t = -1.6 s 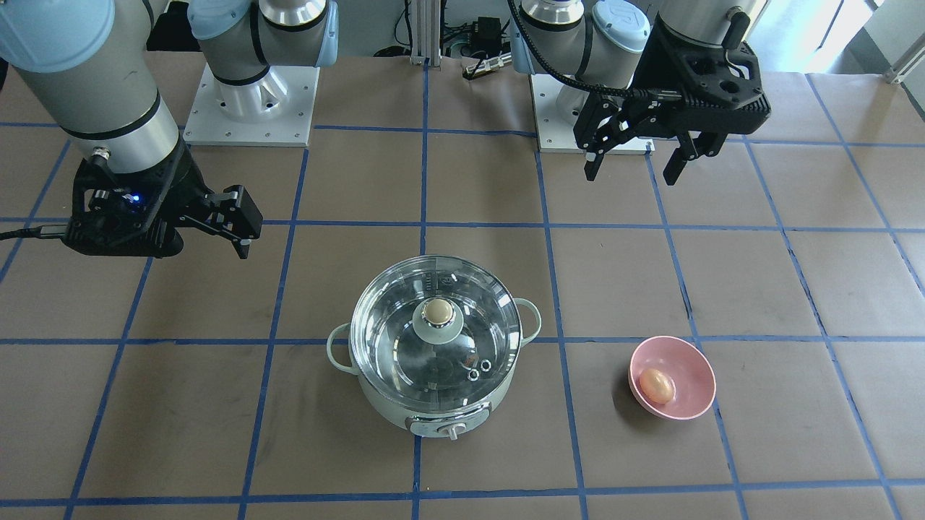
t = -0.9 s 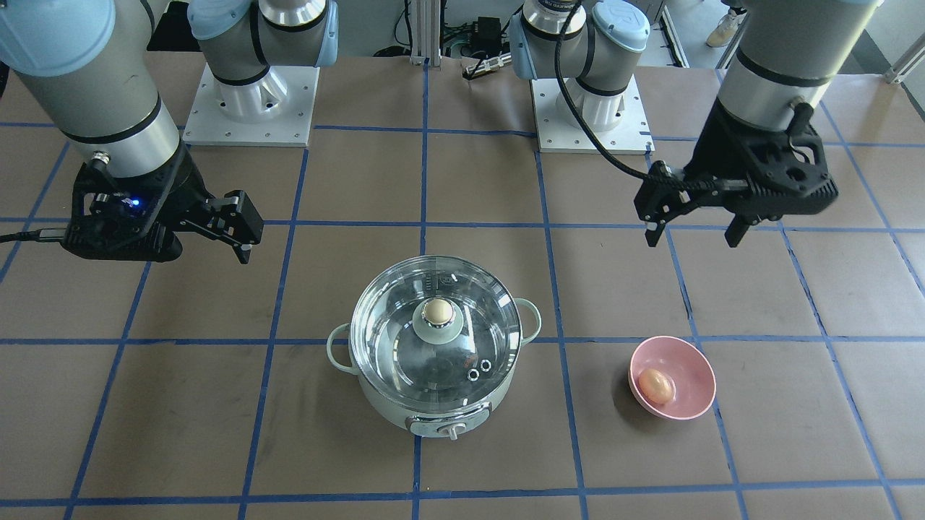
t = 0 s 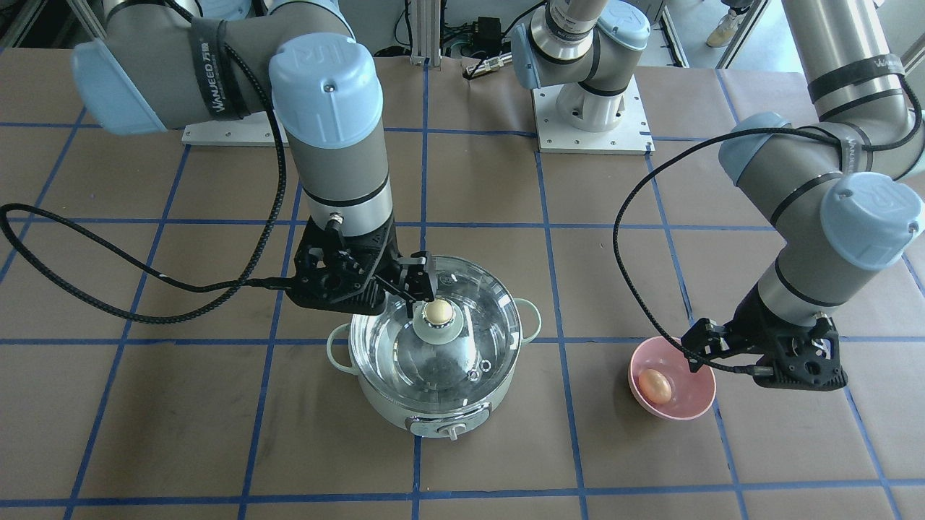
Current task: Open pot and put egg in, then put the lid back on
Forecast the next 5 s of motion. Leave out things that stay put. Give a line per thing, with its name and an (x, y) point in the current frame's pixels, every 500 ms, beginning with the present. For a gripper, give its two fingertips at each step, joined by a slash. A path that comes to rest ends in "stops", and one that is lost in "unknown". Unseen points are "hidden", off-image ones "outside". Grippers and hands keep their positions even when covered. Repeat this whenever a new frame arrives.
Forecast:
glass pot lid: (435, 331) (435, 331) (435, 331) (435, 331) (430, 331) (370, 323) (260, 307) (224, 305) (212, 308) (201, 311) (201, 311)
robot's left gripper: (757, 369)/(694, 366) (746, 382)/(686, 378) (730, 386)/(671, 379) (710, 384)/(656, 379) (702, 385)/(650, 383) (693, 379)/(642, 380) (687, 376)/(638, 378) (683, 379)/(637, 380) (676, 381)/(641, 382) stops
robot's right gripper: (406, 314)/(337, 306) (460, 322)/(396, 312) (467, 324)/(404, 316) (462, 323)/(411, 317) (452, 323)/(418, 319) (415, 312)/(378, 311) (275, 285)/(233, 286) (218, 289)/(175, 291) (215, 293)/(173, 296) stops

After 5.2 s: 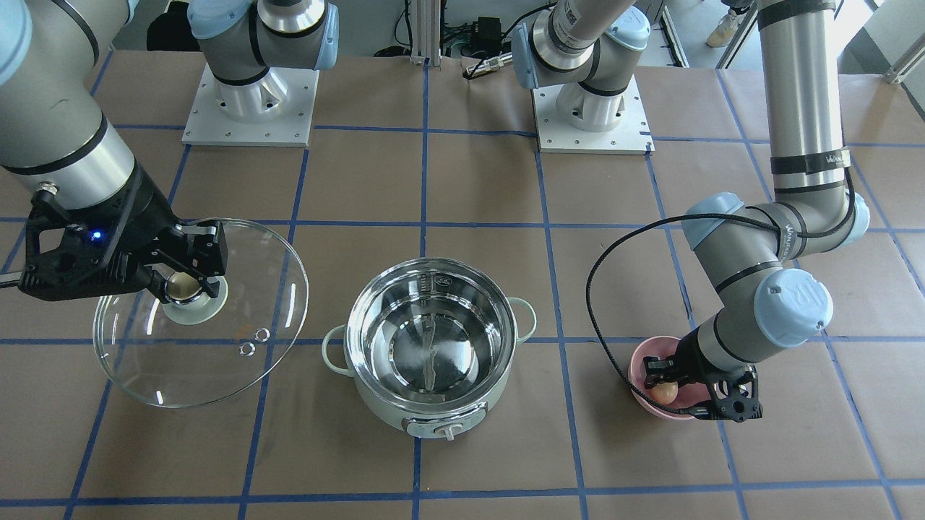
brown egg: (663, 389) (667, 376) (670, 363) (606, 348) (521, 332) (454, 323) (444, 331) (440, 334) (437, 338) stops
robot's left gripper: (673, 383)/(648, 384) (683, 381)/(657, 383) (696, 366)/(667, 368) (597, 322)/(565, 323) (495, 295)/(462, 295) (466, 318)/(435, 318) (453, 336)/(424, 337) (450, 344)/(421, 344) (449, 341)/(421, 342) (457, 339)/(414, 340) (464, 333)/(410, 334)
robot's right gripper: (214, 293)/(171, 298) (203, 297)/(159, 303) (197, 296)/(153, 304) (199, 297)/(156, 302) stops

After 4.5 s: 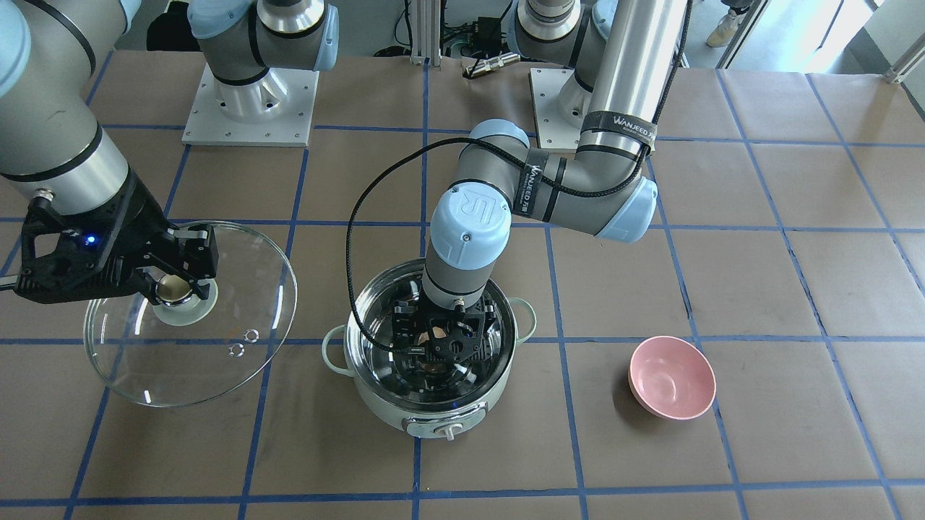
glass pot lid: (191, 312) (199, 313) (207, 314) (263, 317) (367, 322) (398, 325) (429, 328) stops
robot's left gripper: (457, 339)/(414, 340) (464, 333)/(410, 334) (499, 304)/(434, 301) (620, 276)/(551, 272) (667, 221)/(594, 215) (661, 208)/(588, 202) stops
robot's right gripper: (204, 295)/(162, 300) (202, 296)/(160, 300) (205, 296)/(163, 300) (275, 300)/(234, 303) (380, 306)/(342, 308) (441, 310)/(405, 311) (448, 311)/(413, 314) stops

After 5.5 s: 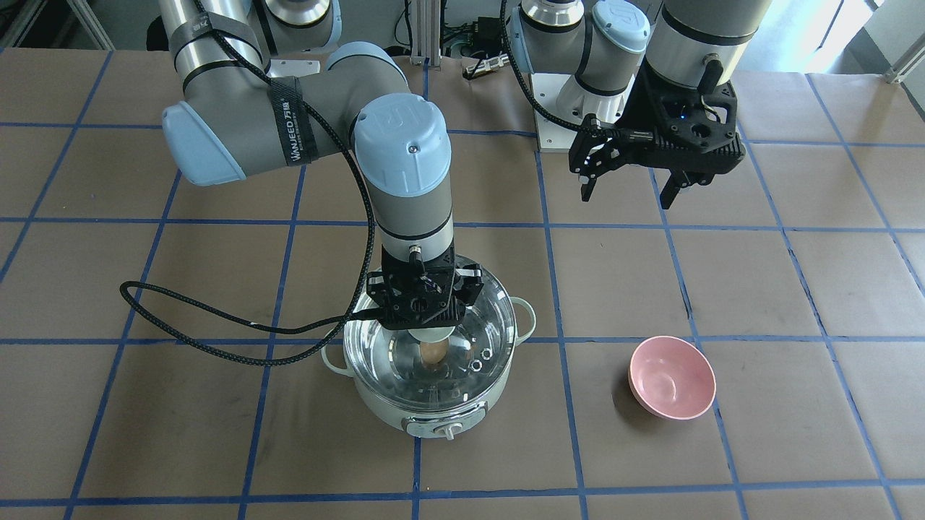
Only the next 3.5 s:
robot's right gripper: (449, 319)/(415, 321) (449, 321)/(415, 323) (455, 320)/(407, 323) (441, 300)/(374, 301) (295, 273)/(220, 260) (195, 252)/(114, 237) stops

